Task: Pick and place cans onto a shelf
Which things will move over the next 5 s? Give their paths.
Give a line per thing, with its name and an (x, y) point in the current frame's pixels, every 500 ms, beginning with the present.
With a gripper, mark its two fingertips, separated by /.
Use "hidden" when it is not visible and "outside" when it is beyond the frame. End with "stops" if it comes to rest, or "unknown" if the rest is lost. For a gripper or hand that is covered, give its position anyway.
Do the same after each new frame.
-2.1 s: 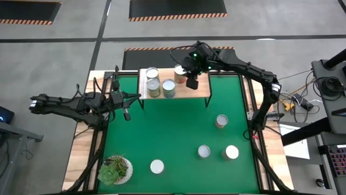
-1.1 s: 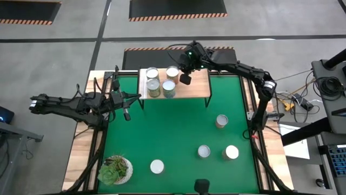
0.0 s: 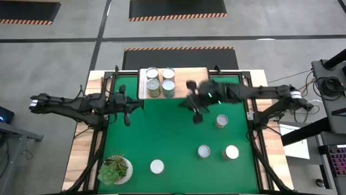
robot's left gripper: (145, 103)/(145, 103) (154, 114)/(154, 114) (156, 114)/(156, 114) (156, 113)/(156, 113) (156, 114)/(156, 114) (156, 115)/(156, 115) (158, 113)/(158, 113) (155, 108)/(155, 108) stops
robot's right gripper: (178, 105)/(178, 105) (184, 111)/(184, 111) (178, 95)/(178, 95) (172, 92)/(172, 92) (174, 104)/(174, 104) (194, 134)/(194, 134) (181, 151)/(181, 151) (167, 163)/(167, 162) (163, 169)/(162, 167) (164, 173)/(160, 168) (160, 168)/(160, 168)

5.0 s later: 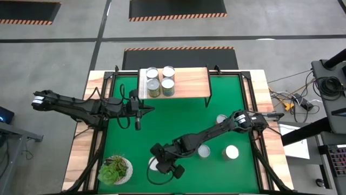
yellow-labelled tin can: (156, 164) (159, 162) (160, 161) (160, 161) (159, 160) (159, 159) (162, 156) (175, 132) (185, 101) (186, 88) (185, 86)
robot's left gripper: (154, 108)/(154, 108) (154, 108)/(154, 108) (154, 108)/(154, 108) (154, 109)/(154, 109) (154, 109)/(154, 109) (154, 109)/(154, 109) (154, 109)/(154, 109) (154, 108)/(154, 108) (151, 105)/(151, 105) (149, 103)/(149, 103) (149, 103)/(149, 103)
robot's right gripper: (160, 168)/(160, 168) (163, 165)/(163, 165) (165, 165)/(165, 165) (163, 168)/(159, 163) (162, 166)/(160, 164) (159, 166)/(159, 166) (163, 162)/(163, 162) (176, 141)/(176, 141) (185, 101)/(185, 101) (185, 87)/(185, 87) (184, 87)/(183, 84)

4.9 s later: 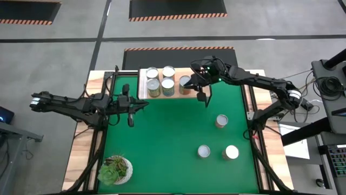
robot's right gripper: (184, 87)/(184, 86) (184, 79)/(184, 76) (184, 84)/(184, 84) (191, 82)/(191, 82) (193, 80)/(193, 80) (188, 76)/(188, 76) (188, 73)/(188, 73) (193, 83)/(193, 83) (189, 81)/(189, 80) (188, 82)/(188, 82) (191, 81)/(191, 81)

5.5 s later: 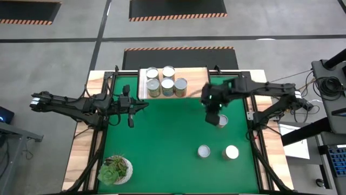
blue and yellow fruit can: (230, 153) (230, 153) (230, 153) (230, 153) hidden hidden hidden (215, 140) (211, 135) (205, 126) (199, 117)
robot's right gripper: (205, 112)/(205, 112) (224, 144)/(224, 144) (225, 154)/(227, 152) (222, 155)/(227, 152) (224, 155)/(226, 154) (221, 152)/(221, 152) (223, 149)/(223, 149) (215, 146)/(220, 142) (208, 150)/(218, 142) (211, 143)/(218, 136) (195, 119)/(199, 111)

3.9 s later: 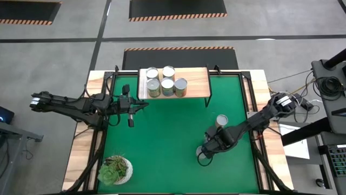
blue and yellow fruit can: (212, 136) (207, 128) (201, 119) (195, 111) (191, 117) (190, 118) (190, 120) (191, 129) (191, 129) (190, 128) (189, 127)
robot's left gripper: (149, 103)/(149, 103) (149, 103)/(149, 103) (153, 105)/(153, 105) (164, 115)/(164, 116) (176, 118)/(177, 131) (177, 115)/(179, 129) (174, 119)/(176, 133) (178, 122)/(179, 137) (183, 127)/(182, 142) (185, 126)/(185, 140) (183, 122)/(185, 135)
robot's right gripper: (209, 149)/(218, 141) (211, 147)/(218, 140) (194, 126)/(198, 116) (194, 111)/(196, 106) (191, 118)/(190, 113) (190, 119)/(190, 113) (191, 121)/(190, 116) (191, 132)/(190, 126) (191, 131)/(190, 124) (190, 130)/(190, 122) (188, 130)/(189, 122)

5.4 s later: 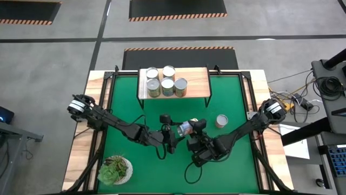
blue and yellow fruit can: (189, 127) (188, 127) (184, 128) (179, 130) (179, 131) (180, 132) (180, 133) (180, 134) (183, 128) (189, 104) (192, 83)
robot's left gripper: (182, 123)/(184, 135) (183, 124)/(184, 136) (177, 125)/(179, 138) (167, 126)/(171, 139) (167, 126)/(172, 140) (169, 126)/(174, 140) (170, 126)/(176, 140) (172, 125)/(177, 140) (169, 123)/(176, 139) (160, 111)/(169, 126) (166, 124)/(163, 140)
robot's right gripper: (188, 131)/(188, 122) (188, 131)/(189, 121) (197, 134)/(200, 121) (198, 135)/(202, 120) (189, 135)/(188, 120) (184, 142)/(180, 125) (181, 143)/(177, 125) (180, 142)/(177, 126) (180, 138)/(178, 122) (184, 109)/(186, 94) (186, 85)/(191, 72)

